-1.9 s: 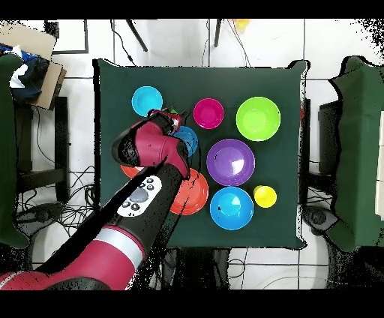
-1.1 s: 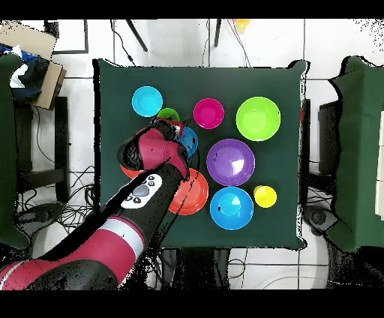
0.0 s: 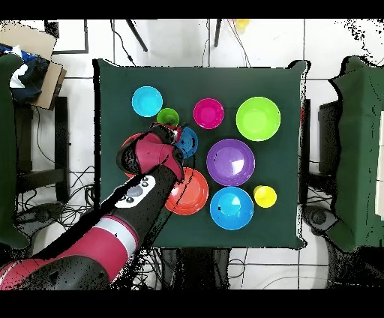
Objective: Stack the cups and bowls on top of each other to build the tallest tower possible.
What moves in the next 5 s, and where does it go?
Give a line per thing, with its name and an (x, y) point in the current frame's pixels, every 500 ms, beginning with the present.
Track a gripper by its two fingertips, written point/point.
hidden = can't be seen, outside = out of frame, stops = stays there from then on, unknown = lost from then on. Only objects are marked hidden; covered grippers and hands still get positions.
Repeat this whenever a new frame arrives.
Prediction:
green cup: (168, 119) (168, 119) (168, 119) (168, 119) (168, 119) (168, 116) (168, 114) (169, 113) (171, 113) (176, 112) (175, 117)
gripper: (173, 118)/(183, 120) (173, 118)/(183, 120) (173, 118)/(183, 120) (173, 117)/(183, 119) (173, 116)/(183, 118) (173, 113)/(181, 114) (177, 112)/(177, 112) (177, 111)/(177, 111) (178, 111)/(178, 111) (181, 110)/(181, 110) (176, 115)/(176, 115)

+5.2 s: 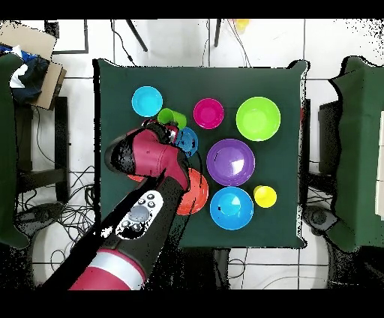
green cup: (172, 119) (170, 128) (173, 134) (176, 144) (176, 149) (174, 149) (175, 151) (176, 156) (171, 162) (165, 163) (170, 162)
gripper: (175, 117)/(175, 117) (173, 126)/(173, 126) (175, 132)/(175, 132) (179, 142)/(179, 142) (178, 150)/(178, 150) (177, 150)/(177, 150) (177, 151)/(177, 151) (181, 157)/(181, 157) (177, 162)/(177, 162) (165, 164)/(165, 164) (163, 163)/(163, 163)

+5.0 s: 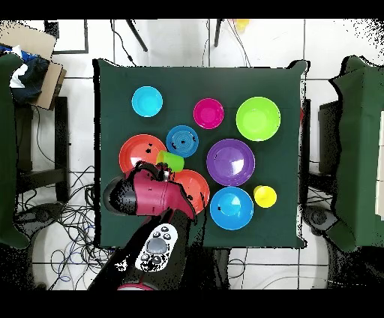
green cup: (170, 161) (171, 160) (168, 160) (165, 163) (163, 166) (152, 160) (130, 150) (140, 154) (141, 157) (142, 155) (144, 154)
gripper: (163, 161)/(163, 161) (168, 158)/(168, 158) (170, 157)/(170, 157) (163, 167)/(163, 167) (162, 168)/(162, 168) (163, 166)/(163, 166) (163, 157)/(163, 157) (163, 154)/(163, 154) stops

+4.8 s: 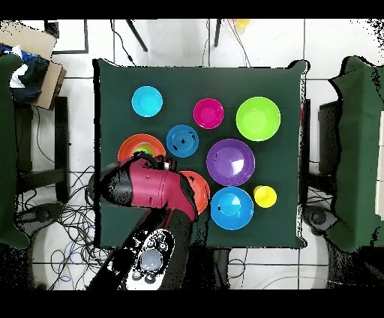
gripper: (164, 154)/(164, 154) (165, 154)/(165, 154) (168, 153)/(168, 153) (178, 157)/(178, 157) (179, 158)/(179, 158) (182, 158)/(182, 158) (184, 158)/(184, 158) (184, 158)/(184, 158) (179, 155)/(190, 160) stops

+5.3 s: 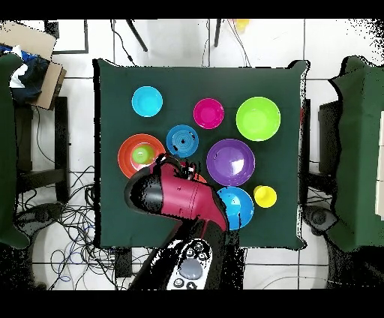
gripper: (180, 154)/(192, 159) (180, 151)/(192, 156) (181, 153)/(192, 157) (179, 158)/(191, 162) (177, 159)/(188, 163) (176, 159)/(187, 163) (174, 157)/(186, 161) (170, 160)/(182, 165) (164, 166)/(176, 170) (160, 168)/(172, 172) (160, 169)/(171, 172)

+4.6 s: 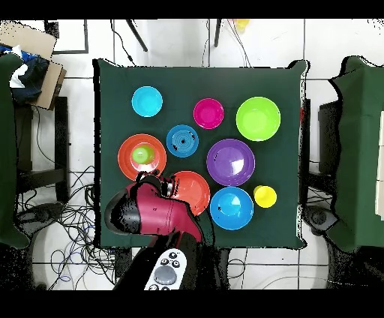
gripper: (160, 169)/(171, 172) (160, 169)/(172, 172) (161, 169)/(172, 173) (164, 169)/(175, 172) (166, 171)/(177, 174) (166, 172)/(177, 175) (164, 177)/(175, 179) stops

